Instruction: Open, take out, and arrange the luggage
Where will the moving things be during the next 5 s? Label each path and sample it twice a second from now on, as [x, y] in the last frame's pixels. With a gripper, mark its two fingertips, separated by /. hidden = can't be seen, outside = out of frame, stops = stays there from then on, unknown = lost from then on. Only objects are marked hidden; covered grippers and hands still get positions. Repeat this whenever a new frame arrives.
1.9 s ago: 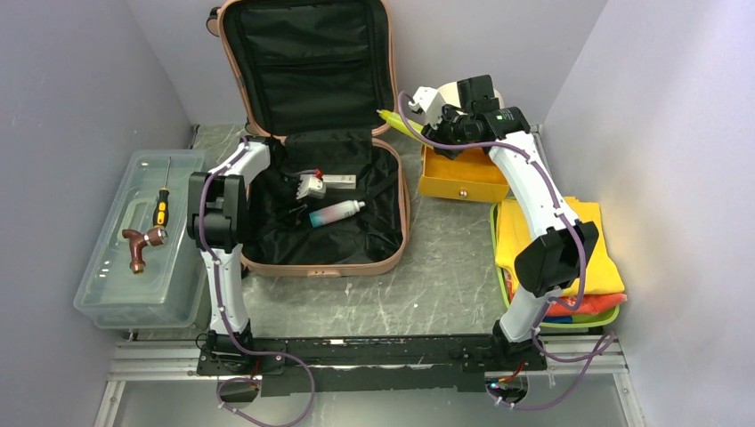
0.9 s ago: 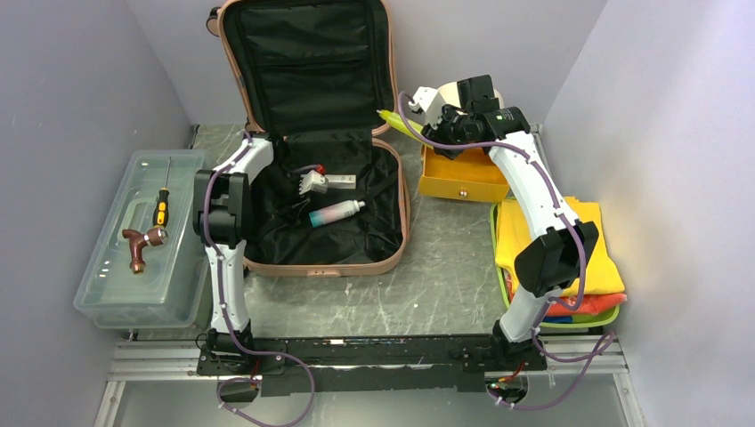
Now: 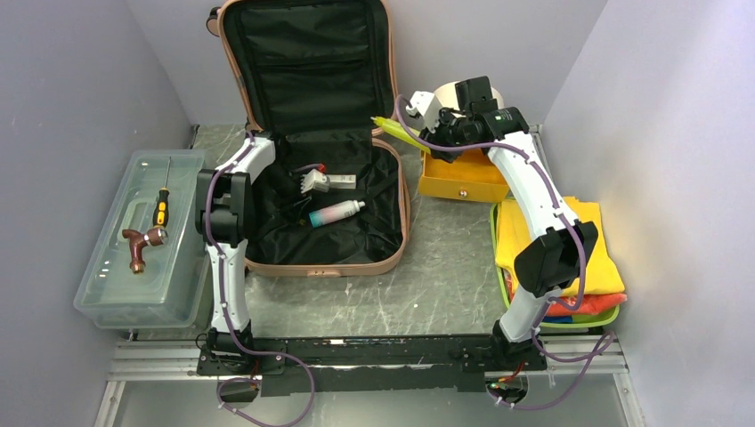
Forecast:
yellow-green bottle: [402, 134] [401, 137] [400, 139] [400, 140] [400, 140] [400, 140] [392, 153] [384, 167] [376, 172] [368, 176] [360, 180]
left gripper: [293, 221]/[302, 223] [293, 221]/[302, 224] [293, 218]/[301, 221] [293, 217]/[301, 220] [294, 221]/[300, 223] [294, 219]/[299, 222] [293, 203]/[297, 205] [292, 185]/[296, 187] [301, 184]/[305, 185] [311, 184]/[316, 185] [322, 185]/[327, 185]
right gripper: [423, 152]/[429, 143] [423, 155]/[429, 145] [422, 157]/[428, 147] [422, 158]/[428, 148] [422, 158]/[428, 149] [422, 158]/[428, 149] [415, 167]/[419, 156] [407, 176]/[409, 164] [399, 180]/[401, 168] [391, 183]/[392, 171] [382, 186]/[384, 174]

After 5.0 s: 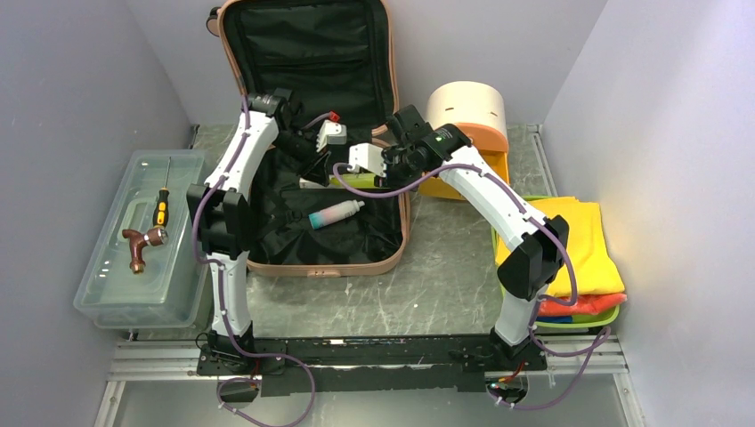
yellow-green bottle: [360, 180] [361, 185] [362, 187] [362, 185] [360, 183] [357, 185] [356, 188] [356, 191] [361, 196] [365, 194] [368, 192]
right gripper: [382, 186]/[383, 175] [383, 191]/[384, 179] [384, 192]/[385, 180] [384, 191]/[385, 179] [383, 190]/[384, 178] [379, 190]/[380, 179] [376, 194]/[377, 182] [378, 198]/[380, 187] [389, 206]/[391, 195] [394, 205]/[396, 192] [396, 203]/[399, 190]

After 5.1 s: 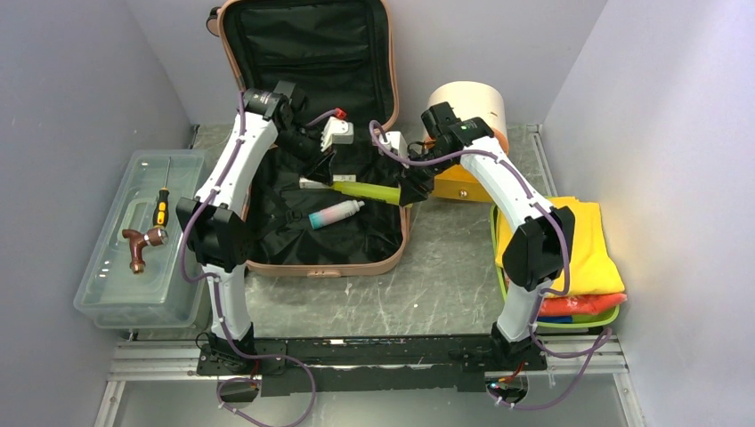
yellow-green bottle: [368, 191] [368, 179] [363, 181] [373, 172] [372, 172] [372, 171] [372, 171] [370, 168] [365, 162] [361, 156] [357, 155]
left gripper: [328, 185]/[333, 184] [332, 181]/[338, 179] [315, 191]/[322, 190] [307, 208]/[314, 208] [313, 213]/[318, 213] [313, 209]/[318, 209] [314, 199]/[319, 198] [305, 163]/[309, 161] [306, 140]/[309, 136] [310, 119]/[311, 115] [319, 120]/[320, 115]
right gripper: [396, 203]/[400, 190] [393, 194]/[398, 181] [392, 192]/[395, 180] [400, 184]/[403, 172] [399, 184]/[402, 172] [399, 183]/[402, 171] [399, 183]/[402, 171] [396, 181]/[400, 170] [386, 180]/[394, 169] [377, 177]/[387, 168] [368, 179]/[379, 171]

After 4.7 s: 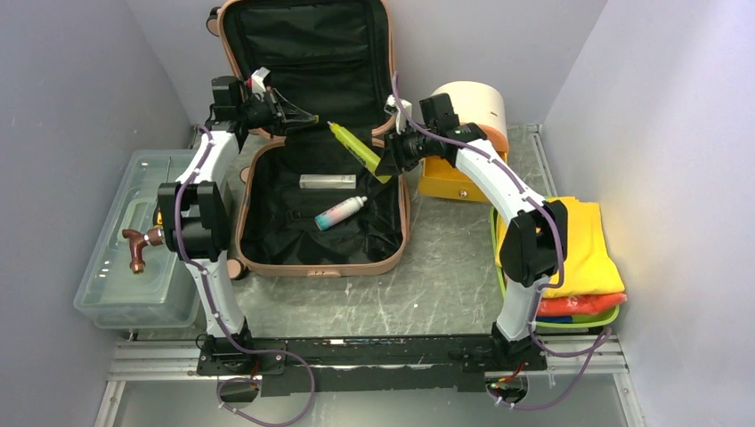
yellow-green bottle: [360, 152] [355, 157] [355, 165] [355, 164] [355, 164] [355, 163] [355, 163] [346, 162] [338, 162] stops
small yellow-green bottle cap: [316, 118] [322, 117] [331, 115] [335, 118] [337, 121] [337, 122] [339, 123] [337, 121] [335, 119] stops
left gripper: [315, 120]/[316, 116] [321, 120]/[322, 115] [330, 118]/[331, 112] [334, 121]/[335, 115] [336, 124]/[337, 118] [336, 125]/[337, 119] [337, 125]/[339, 120] [335, 123]/[336, 118] [333, 121]/[334, 117] stops
right gripper: [374, 175]/[385, 165] [365, 182]/[376, 175] [360, 191]/[373, 185] [358, 190]/[372, 185] [357, 189]/[372, 184] [357, 188]/[372, 183] [357, 188]/[371, 183] [344, 188]/[358, 183] [332, 189]/[346, 184] [333, 186]/[348, 181] [336, 182]/[350, 177]

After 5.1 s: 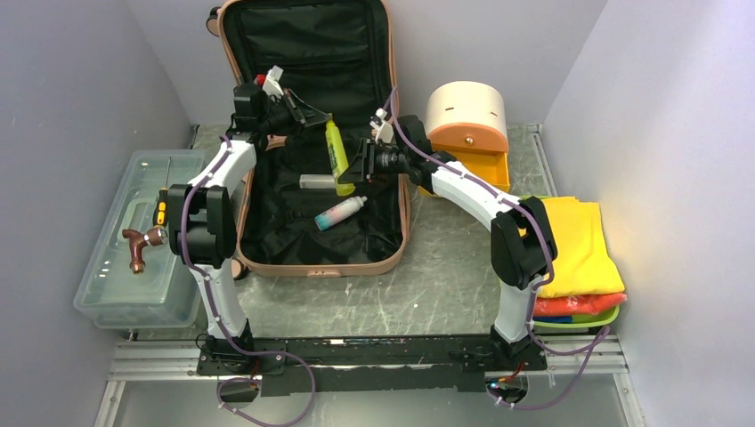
yellow-green bottle: [339, 158] [334, 159] [330, 159] [328, 158] [325, 155] [323, 152] [334, 156] [342, 141] [350, 124] [371, 165] [374, 171]
small yellow-green bottle cap: [330, 117] [328, 115] [324, 116] [321, 116] [320, 111] [322, 106] [321, 112] [321, 109] [321, 103] hidden [301, 132]
slim white box: [328, 182] [328, 182] [328, 182] [328, 182] [328, 182] [328, 182] [328, 182] [328, 182] [327, 181] [312, 179] [310, 178]
left gripper: [328, 120]/[330, 114] [326, 119]/[328, 113] [322, 119]/[324, 113] [319, 119]/[321, 113] [317, 114]/[320, 109] [320, 110]/[323, 104] [319, 116]/[322, 110] [321, 133]/[325, 128] [322, 152]/[327, 148] [308, 145]/[316, 141] [289, 152]/[298, 149]
right gripper: [336, 182]/[350, 177] [330, 184]/[344, 180] [327, 185]/[341, 182] [325, 184]/[339, 181] [322, 181]/[336, 177] [318, 180]/[333, 176] [334, 183]/[348, 178] [348, 158]/[359, 157] [365, 124]/[375, 130] [444, 99]/[465, 116] [350, 163]/[369, 169]

